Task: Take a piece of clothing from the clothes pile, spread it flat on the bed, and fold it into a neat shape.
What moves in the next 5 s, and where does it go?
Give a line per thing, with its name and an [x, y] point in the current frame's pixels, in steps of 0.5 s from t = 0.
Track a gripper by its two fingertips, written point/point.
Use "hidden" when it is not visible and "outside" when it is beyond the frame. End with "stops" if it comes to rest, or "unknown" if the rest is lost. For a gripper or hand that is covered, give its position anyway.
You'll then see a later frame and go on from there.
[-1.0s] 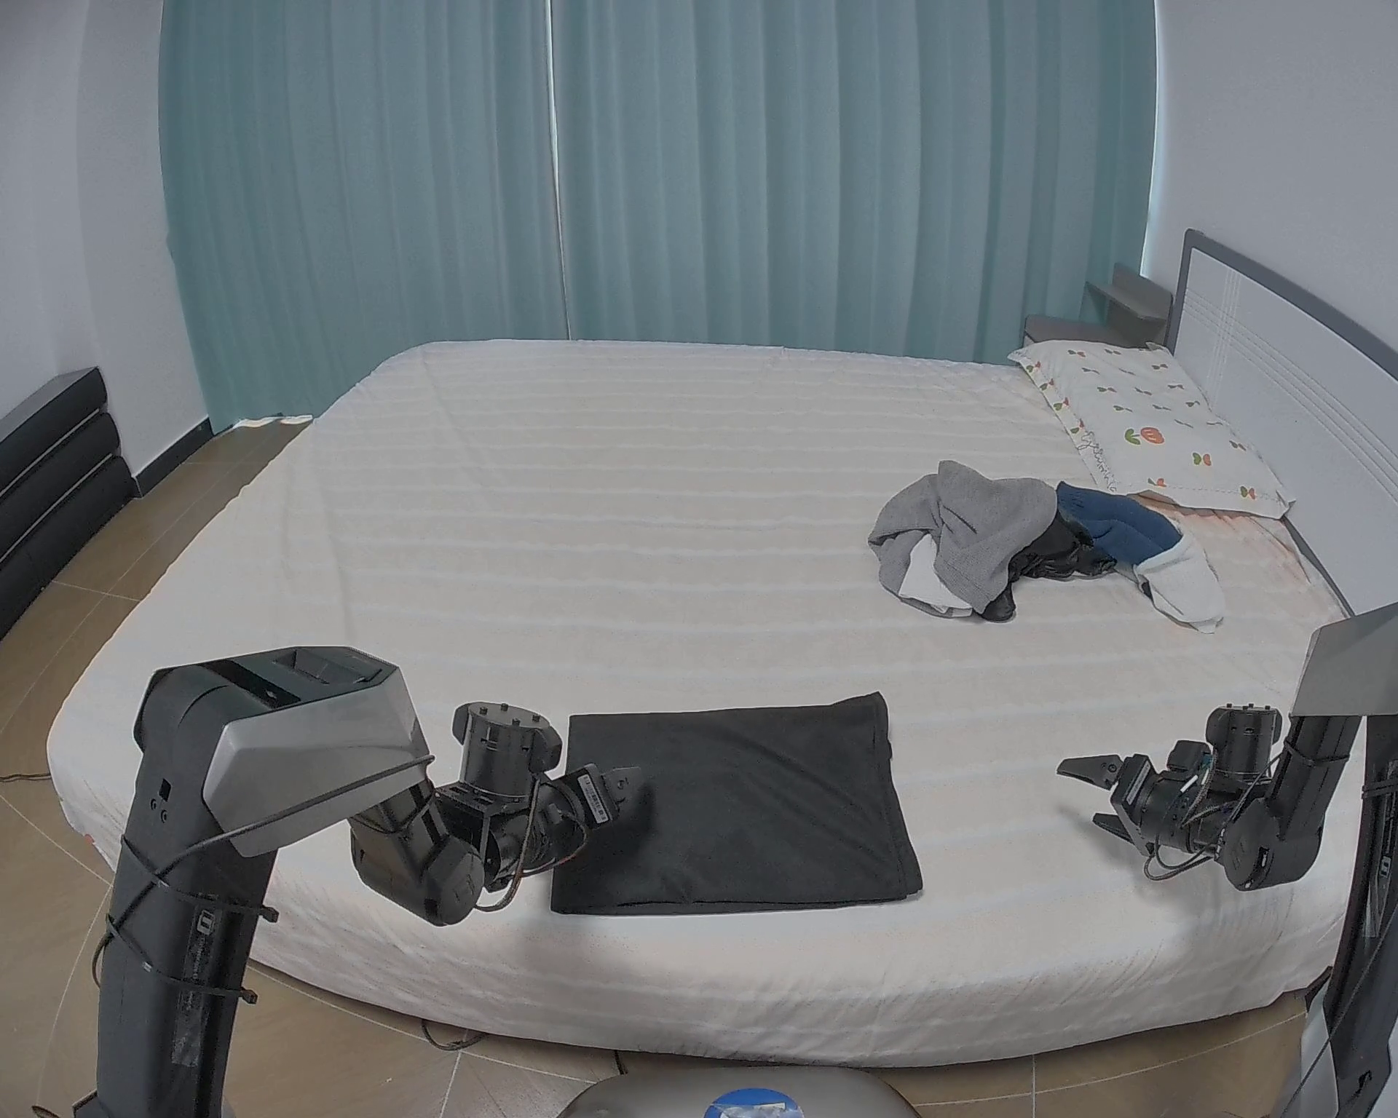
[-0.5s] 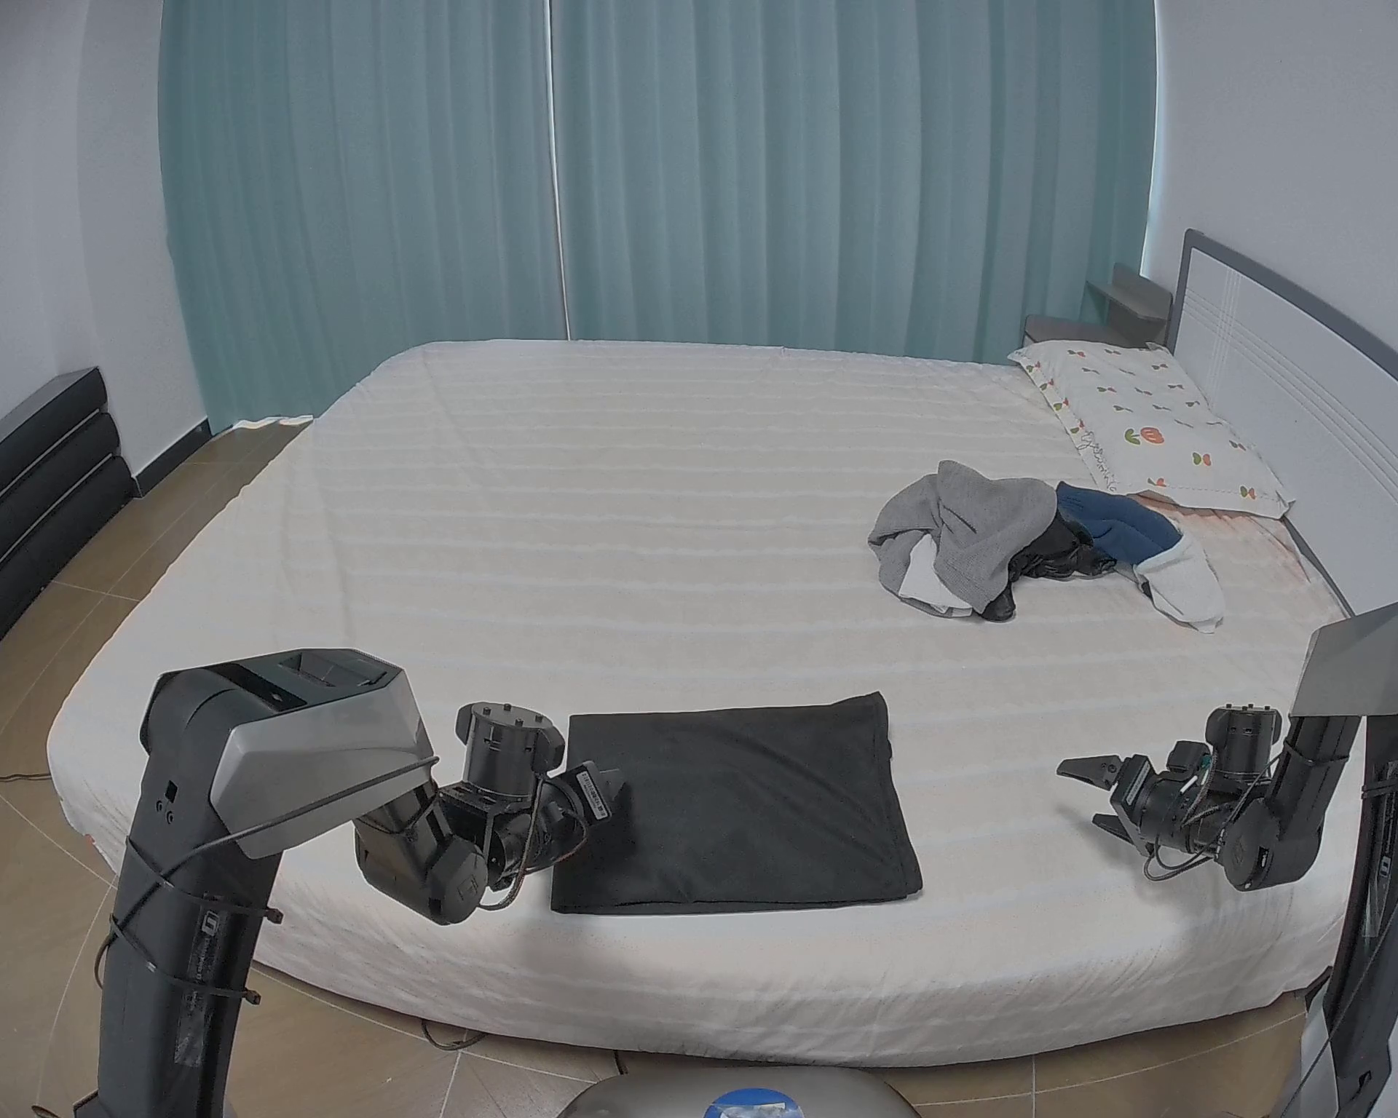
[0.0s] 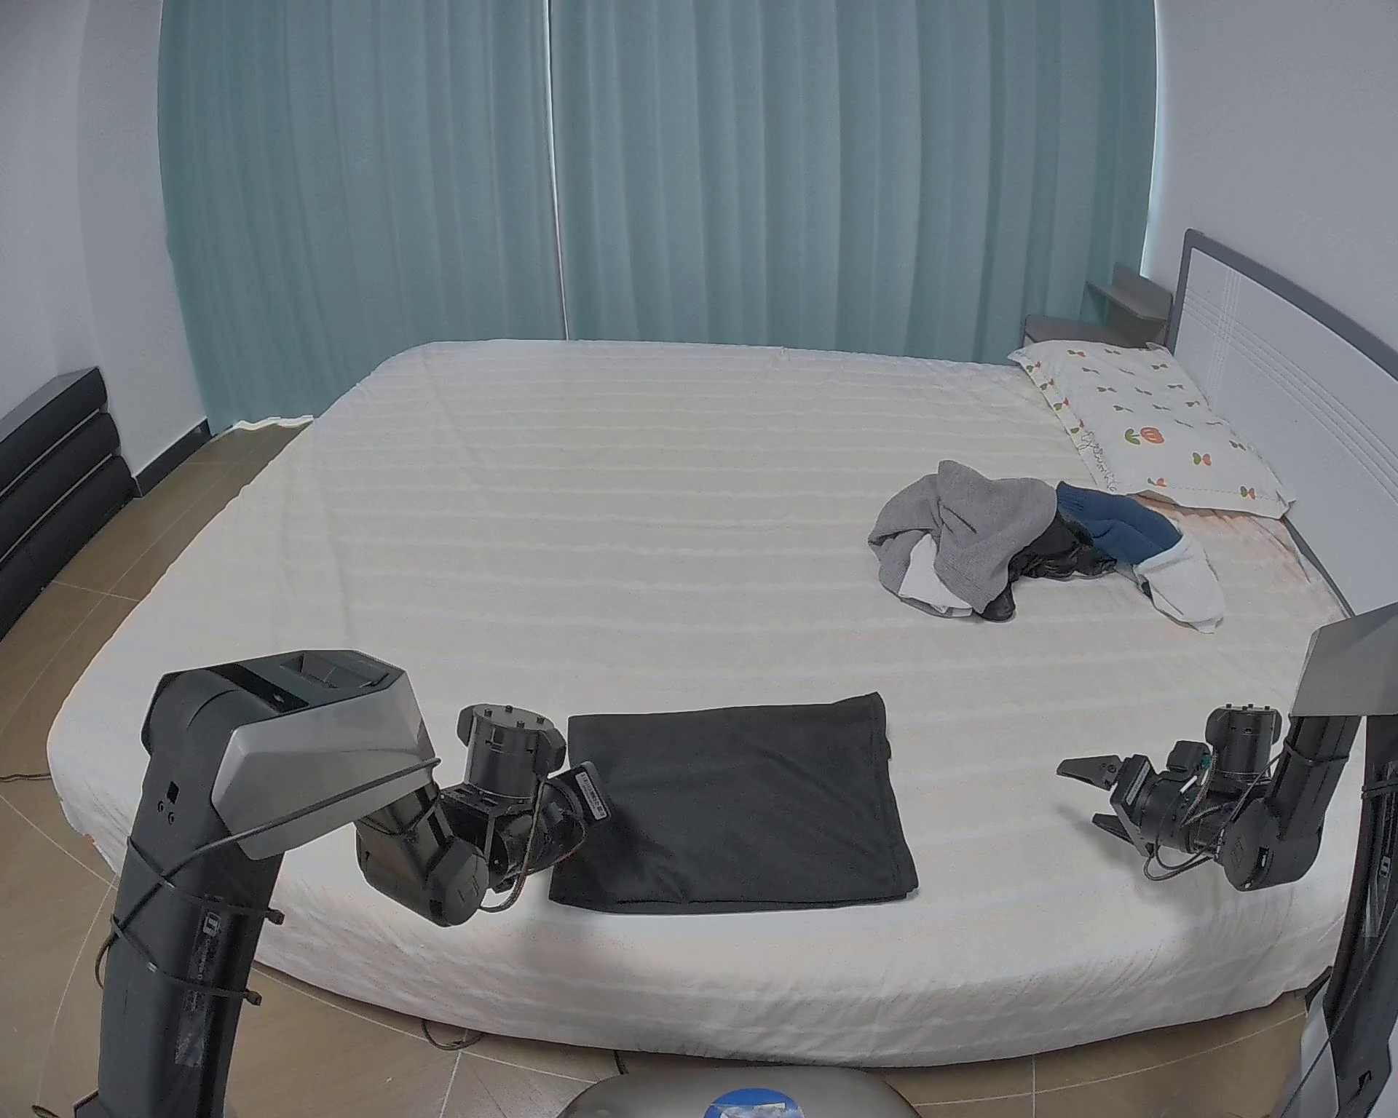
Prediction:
robot's left gripper: [584, 790]/[589, 788] [579, 787]/[585, 785] [579, 784]/[585, 781] [579, 782]/[585, 779] [578, 781]/[584, 778] [581, 772]/[586, 769] [581, 772]/[587, 769] [584, 780]/[589, 777] [547, 805]/[621, 758] [501, 792]/[569, 735] [406, 726]/[478, 668]
robot's right gripper: [1066, 759]/[1099, 809] [1066, 761]/[1099, 811] [1066, 761]/[1099, 811] [1066, 761]/[1099, 811] [1066, 761]/[1099, 811] [1067, 756]/[1100, 807] [1036, 721]/[1064, 778] [1013, 749]/[1045, 804] [1008, 755]/[1040, 810] [991, 766]/[1029, 818] [985, 747]/[1034, 796]

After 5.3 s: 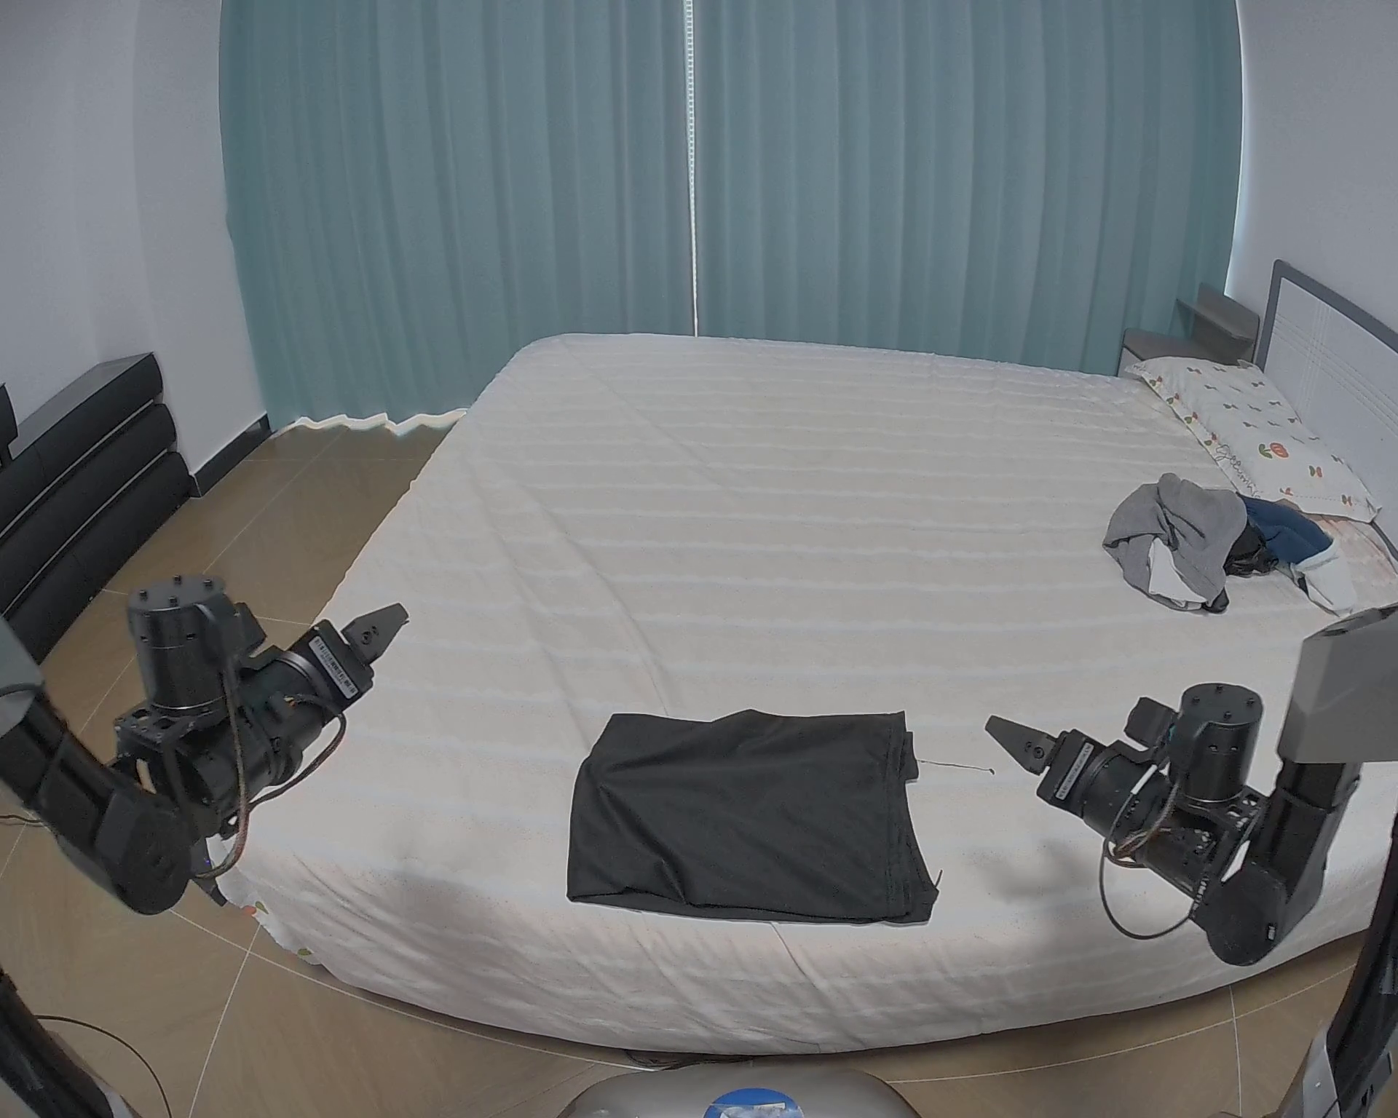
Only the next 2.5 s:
robot's left gripper: [329, 679]/[404, 618] [193, 655]/[279, 620] [94, 770]/[189, 795] outside/[87, 918] outside/[86, 957] [50, 916]/[141, 964]
robot's right gripper: [996, 713]/[1061, 747] [1155, 659]/[1223, 668] [1275, 780]/[1343, 750] [1329, 923]/outside [1339, 952]/outside [1337, 917]/outside

